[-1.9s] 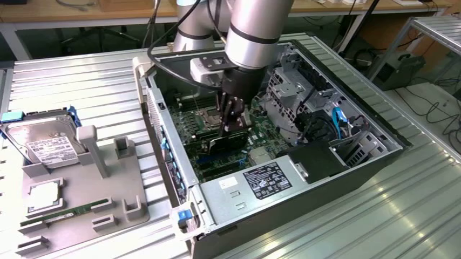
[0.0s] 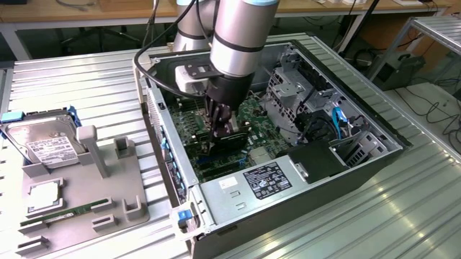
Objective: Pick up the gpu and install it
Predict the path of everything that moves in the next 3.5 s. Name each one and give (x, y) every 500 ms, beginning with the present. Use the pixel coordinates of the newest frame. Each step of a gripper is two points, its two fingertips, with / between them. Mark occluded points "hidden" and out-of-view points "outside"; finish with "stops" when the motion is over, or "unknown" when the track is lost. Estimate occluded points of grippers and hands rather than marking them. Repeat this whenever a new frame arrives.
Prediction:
gripper: (214, 139)/(214, 139) (213, 140)/(213, 140) (213, 140)/(213, 141) (213, 139)/(214, 139) (216, 136)/(216, 136) (220, 134)/(220, 134) (225, 131)/(225, 131) (226, 129)/(226, 130)

